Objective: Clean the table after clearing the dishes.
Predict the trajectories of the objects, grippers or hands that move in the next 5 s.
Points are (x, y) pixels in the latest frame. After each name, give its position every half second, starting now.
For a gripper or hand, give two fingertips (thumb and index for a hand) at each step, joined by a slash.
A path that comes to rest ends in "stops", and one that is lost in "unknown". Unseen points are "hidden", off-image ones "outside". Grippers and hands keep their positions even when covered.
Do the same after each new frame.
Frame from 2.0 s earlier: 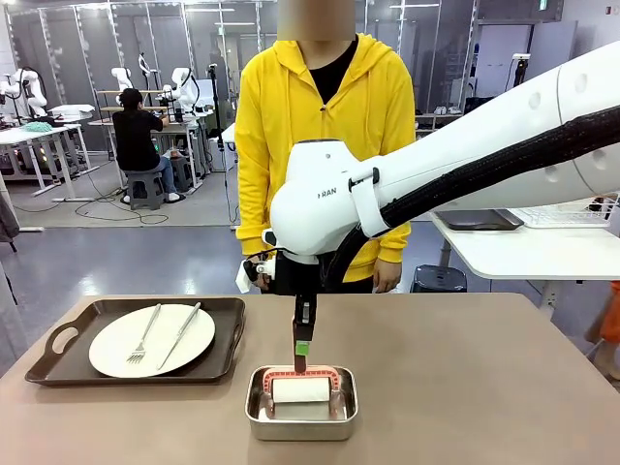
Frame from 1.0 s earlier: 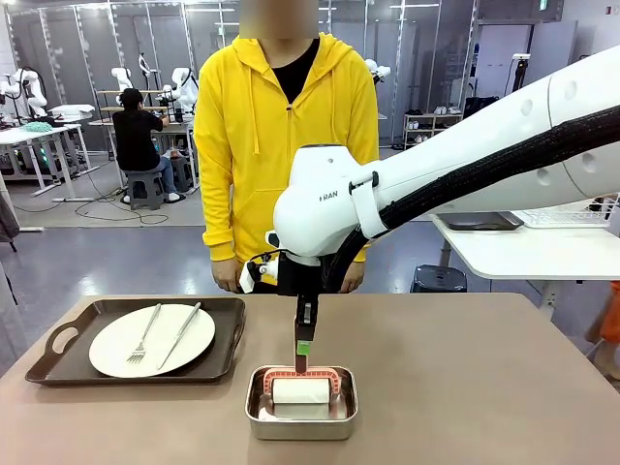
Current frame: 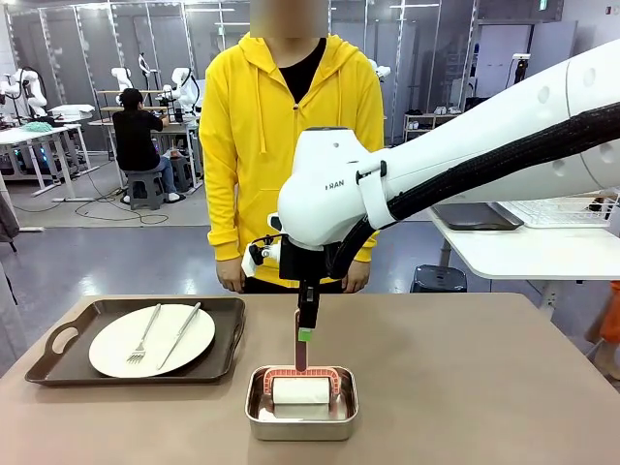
robot's right gripper: (306, 315)/(304, 340) (308, 305)/(306, 333) (310, 303)/(308, 333) (310, 304)/(308, 333) (310, 304)/(308, 333) (315, 287)/(307, 310) (341, 274)/(327, 270) (406, 300)/(401, 279) (476, 307)/(480, 282) (539, 312)/(551, 286) (606, 325)/outside

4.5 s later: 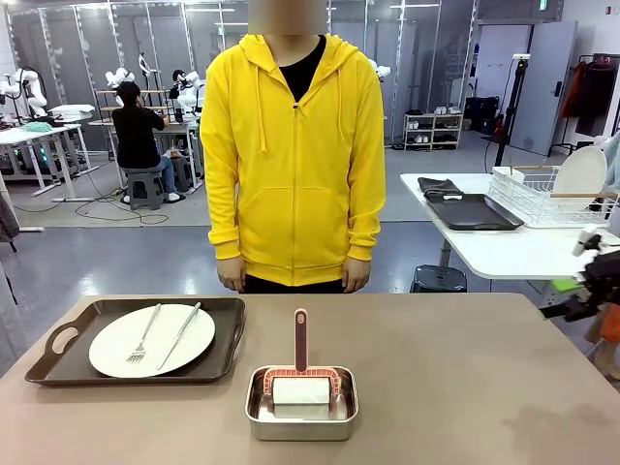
brown tray with handles: (141, 341) (141, 341) (141, 341) (141, 341) (141, 341) (141, 341) (141, 341) (163, 333) (309, 277) (423, 224) (451, 207)
white plate: (152, 340) (152, 340) (152, 340) (152, 340) (152, 340) (152, 340) (152, 340) (170, 332) (311, 273) (424, 221) (451, 203)
silver fork: (144, 335) (144, 335) (144, 335) (144, 335) (144, 335) (144, 335) (144, 335) (162, 327) (302, 272) (419, 220) (448, 204)
silver table knife: (179, 335) (179, 335) (179, 335) (179, 335) (179, 335) (179, 335) (179, 335) (193, 328) (321, 269) (424, 216) (446, 200)
hand on the left: (244, 285)/(241, 293) (244, 284)/(241, 292) (244, 284)/(241, 292) (247, 283)/(244, 291) (253, 281)/(250, 289) (204, 276)/(197, 285) (125, 292)/(107, 298) (115, 299)/(98, 306) (233, 266)/(225, 278) (387, 238)/(381, 244) (449, 224)/(442, 230)
hand on the right: (343, 285)/(346, 293) (343, 285)/(346, 293) (344, 285)/(347, 293) (346, 285)/(349, 293) (351, 287)/(356, 294) (316, 279)/(317, 288) (253, 300)/(260, 310) (252, 298)/(260, 308) (337, 246)/(349, 251) (391, 201)/(400, 203) (401, 190)/(409, 192)
robot's right gripper: (539, 312)/(551, 286) (606, 325)/outside (618, 335)/outside stops

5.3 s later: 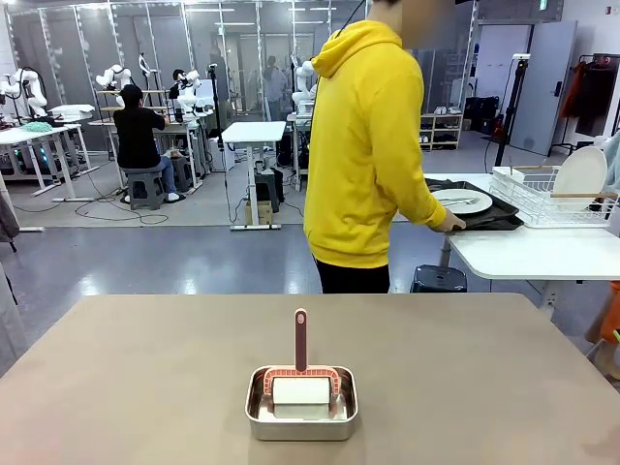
brown tray with handles: (459, 204) (465, 207) (471, 208) stops
white plate: (458, 201) (464, 205) (469, 206) stops
silver fork: (453, 202) (460, 205) (466, 207) stops
silver table knife: (452, 199) (460, 202) (465, 203) (466, 203) (465, 197) (464, 180) (462, 164) (462, 155) (466, 159) (469, 162) (462, 150)
dark gray dishcloth: (440, 188) (440, 188) (440, 188) (440, 188) (442, 184) (447, 174) (451, 164) (456, 158) (460, 158) (464, 159) (464, 154)
hand on the left: (464, 224)/(456, 230) (463, 223)/(465, 230) (458, 222)/(457, 230) (451, 216)/(446, 226) (449, 205)/(444, 215) (451, 187)/(446, 197) (454, 169)/(449, 178) (458, 159)/(453, 167) (464, 161)/(461, 169) (471, 163)/(468, 171) (459, 146)/(456, 153)
hand on the right: outside outside (423, 188)/(433, 188) (425, 182)/(434, 183) (427, 174)/(436, 176) (429, 164)/(438, 167) (431, 154)/(440, 158) (435, 148)/(445, 153) (442, 148)/(452, 153) (449, 148)/(459, 153) (449, 147)/(462, 152)
robot's left gripper: outside outside (74, 268)/(54, 299) (168, 270)/(138, 282) (223, 287)/(196, 277) (258, 330)/(242, 309) (270, 338)/(259, 314) (270, 339)/(259, 315) (263, 327)/(261, 298) (273, 313)/(279, 290) (289, 309)/(295, 290)

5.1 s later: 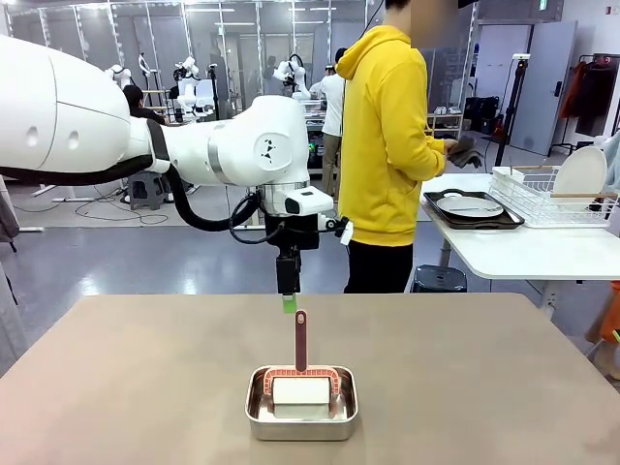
pink lint roller: (301, 368) (301, 368) (301, 368) (301, 368) (301, 368) (301, 368) (301, 368) (301, 368) (301, 364) (293, 326) (289, 304)
silver fork: (467, 207) (467, 207) (467, 207) (467, 207) (467, 207) (467, 207) (466, 201) (453, 160) stops
silver table knife: (460, 147) (478, 139) (496, 132) (510, 144) (515, 166) (515, 173) stops
dark gray dishcloth: (464, 153) hidden hidden hidden hidden hidden hidden (452, 164) stops
hand on the left: (456, 142)/(453, 149) (474, 139)/(473, 145) (491, 136)/(494, 141) (509, 139)/(512, 144) (511, 155)/(511, 162) (490, 189)/(492, 193) (472, 199)/(476, 201) (449, 158)/(450, 164) (452, 155)/(455, 161) stops
robot's left gripper: (290, 311)/(296, 291) (296, 320)/(300, 301) (301, 335)/(304, 316) (298, 348)/(301, 329) (304, 353)/(306, 332) (301, 356)/(303, 339) (300, 354)/(301, 346) (302, 353)/(302, 348) (301, 350)/(302, 345) (292, 302)/(290, 298) (287, 286)/(285, 283)

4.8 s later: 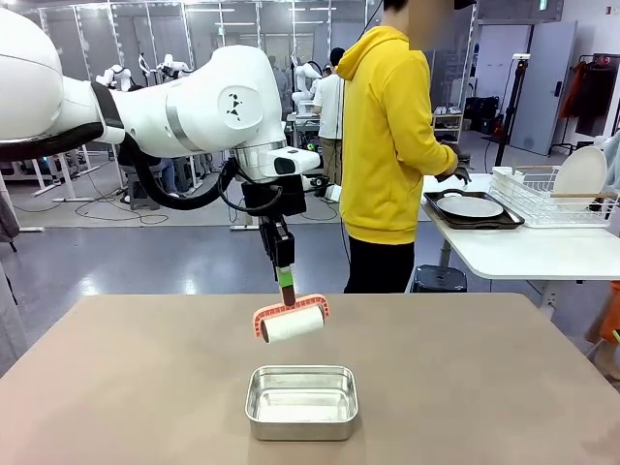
pink lint roller: (289, 303) (289, 304) (282, 296) (248, 291) (225, 308) (210, 329) (204, 338) (201, 340) (198, 344) (190, 347) (168, 347)
white plate: (470, 206) (470, 206) (470, 206) (470, 206) (470, 206) (470, 206) (470, 206) (463, 198) (452, 183) (447, 174) (460, 172)
silver fork: (457, 164) (459, 157) (458, 154) (450, 157) (482, 155) (506, 162) (510, 172) stops
dark gray dishcloth: (453, 164) (454, 158) (453, 156) (448, 152) (434, 155) (426, 163) hidden hidden hidden (460, 160) (448, 176)
hand on the left: (455, 160)/(456, 167) (456, 153)/(458, 160) (454, 150)/(456, 156) (447, 156)/(447, 163) (484, 149)/(483, 157) (505, 153)/(507, 160) (490, 189)/(496, 193) (474, 199)/(478, 202) (462, 181)/(461, 188) (458, 168)/(452, 179) (467, 166)/(460, 179)
hand on the right: (447, 150)/(459, 159) (447, 146)/(459, 153) (445, 143)/(457, 150) (440, 142)/(451, 149) outside outside outside outside outside (449, 157)/(460, 156) (440, 172)/(451, 175)
robot's left gripper: (287, 284)/(284, 280) (288, 289)/(285, 286) (284, 279)/(281, 276) (238, 268)/(233, 268) (216, 291)/(209, 293) (197, 311)/(191, 315) (192, 322)/(186, 326) (193, 324)/(187, 329) (190, 329)/(184, 334) (179, 335)/(174, 340) (158, 336)/(153, 341)

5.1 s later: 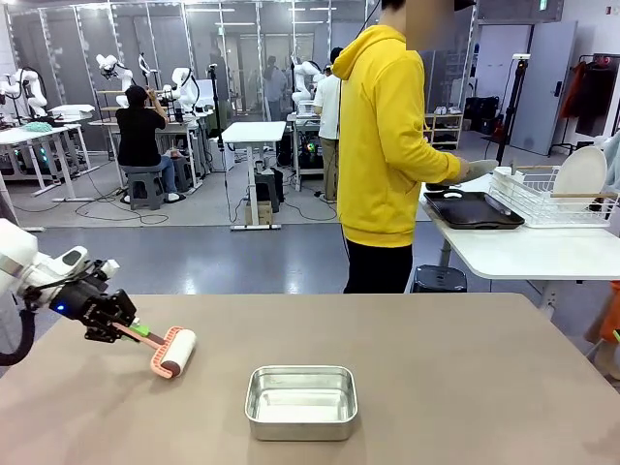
pink lint roller: (161, 348) (124, 347) (90, 347) (63, 345) (48, 340) (39, 325) stops
white plate: (465, 171) (457, 168) (455, 171) (450, 171) (462, 170) (456, 170) (479, 168) (522, 164) (565, 161) (565, 167) (565, 174)
dark gray dishcloth: (441, 181) (456, 157) (454, 164) (459, 158) (446, 169) (462, 159) hidden hidden hidden hidden hidden
hand on the left: (470, 167)/(462, 179) (463, 164)/(455, 176) (463, 166)/(455, 177) (461, 165)/(453, 177) (469, 164)/(461, 176) (465, 164)/(457, 178) (490, 158)/(483, 171) (533, 147)/(528, 160) (575, 136)/(573, 148) (524, 174)/(521, 186) (473, 212)/(468, 224)
hand on the right: (435, 178)/(446, 182) (446, 153)/(457, 152) (449, 161)/(459, 161) (448, 153)/(459, 152) outside (455, 155)/(467, 151) outside outside outside outside outside
robot's left gripper: (150, 336)/(145, 342) (109, 336)/(104, 342) (74, 336)/(69, 341) (48, 333)/(42, 338) (34, 327)/(27, 331) (22, 307)/(14, 311) stops

